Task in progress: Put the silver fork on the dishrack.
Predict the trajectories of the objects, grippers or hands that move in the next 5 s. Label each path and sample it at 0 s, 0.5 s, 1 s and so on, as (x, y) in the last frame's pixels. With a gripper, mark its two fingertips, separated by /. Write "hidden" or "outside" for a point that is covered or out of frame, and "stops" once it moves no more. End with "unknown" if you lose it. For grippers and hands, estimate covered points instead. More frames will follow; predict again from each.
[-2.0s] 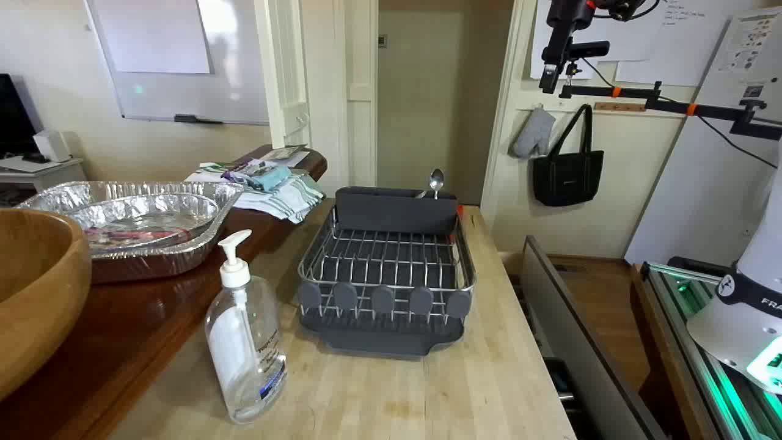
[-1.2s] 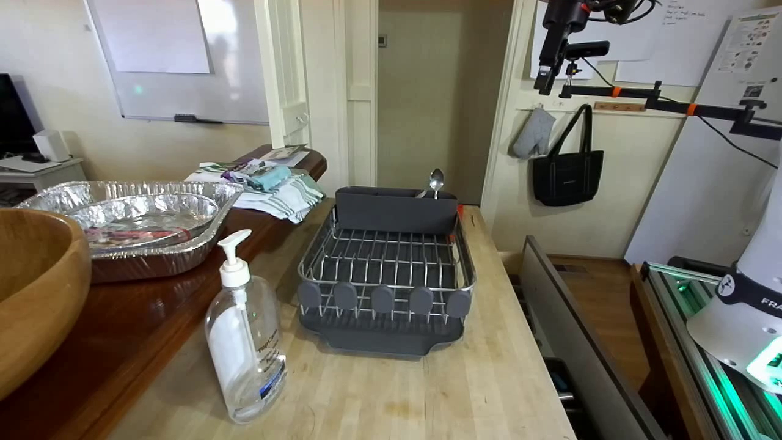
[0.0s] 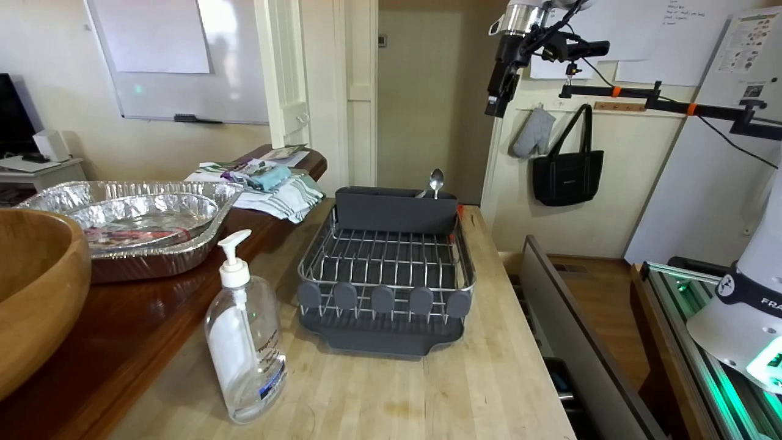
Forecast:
gripper: (498, 118)/(490, 117) (498, 118)/(490, 117) (486, 115)/(476, 114) (467, 130)/(456, 131) (458, 147)/(446, 151) (456, 145)/(445, 149) (452, 144)/(443, 150) (441, 157)/(439, 166) (429, 171)/(429, 179) (428, 170)/(428, 178) (423, 183)/(424, 191)

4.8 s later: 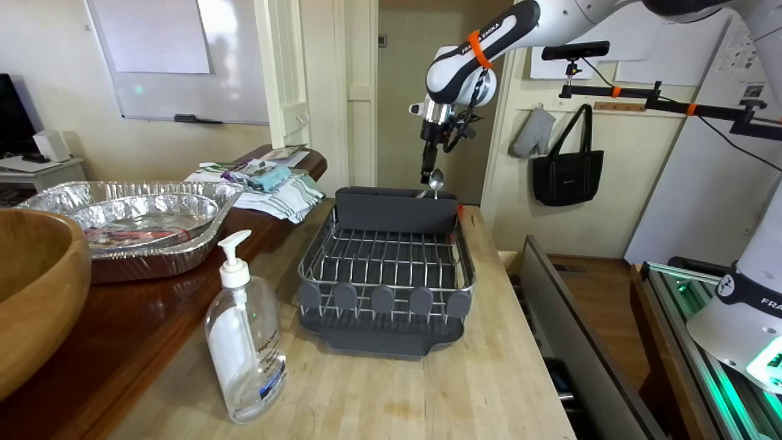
gripper: (424, 176)/(425, 184) (422, 189)/(424, 198) (421, 197)/(421, 205) (420, 204)/(420, 210) (418, 209)/(417, 215) (413, 208)/(410, 211) (406, 205)/(405, 206) (407, 209)/(406, 212) (412, 212)/(409, 217) (415, 212)/(412, 218) (415, 218)/(413, 222)

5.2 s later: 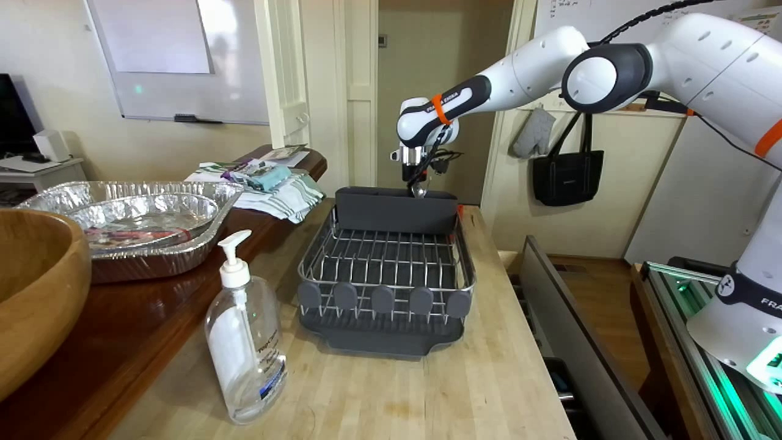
silver fork: hidden hidden hidden hidden hidden hidden hidden (409, 182) (413, 167) (414, 157) (420, 154)
gripper: (415, 220)/(414, 222) (419, 217)/(419, 218) (423, 213)/(420, 217) (422, 214)/(421, 216) (421, 214)/(421, 214) (420, 211)/(419, 212) (416, 197)/(416, 198) (414, 185)/(414, 185) (417, 168)/(418, 169) (419, 156)/(420, 158) (423, 152)/(425, 153)

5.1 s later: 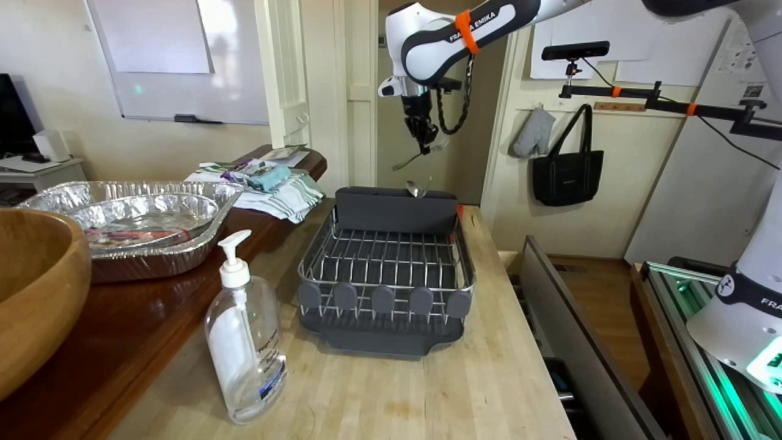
silver fork: (420, 154) (434, 156) (440, 152) (446, 147) (447, 142) (439, 142) (426, 149) (421, 156) (418, 163) (411, 172) (407, 181)
gripper: (425, 152)/(427, 153) (439, 152)/(442, 153) (451, 148)/(454, 149) (453, 142)/(456, 142) (450, 132)/(453, 132) (440, 135)/(443, 135) (429, 142)/(431, 142) (422, 148)/(425, 148) (418, 156)/(421, 156) (412, 163)/(414, 164) (408, 168)/(411, 169)

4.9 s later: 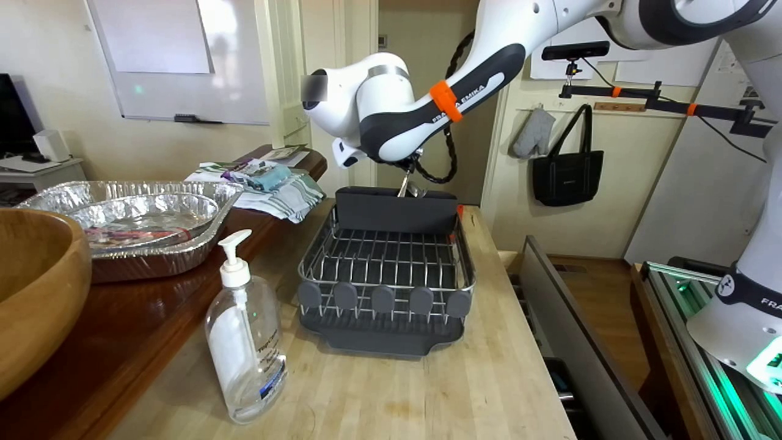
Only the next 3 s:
silver fork: (407, 181) (407, 183) (410, 189) (413, 196) (416, 200) stops
gripper: (408, 168)/(411, 168) (406, 172)/(409, 173) (402, 175)/(408, 177) (390, 173)/(413, 179) (381, 162)/(410, 170) (385, 143)/(410, 153) (396, 133)/(416, 146)

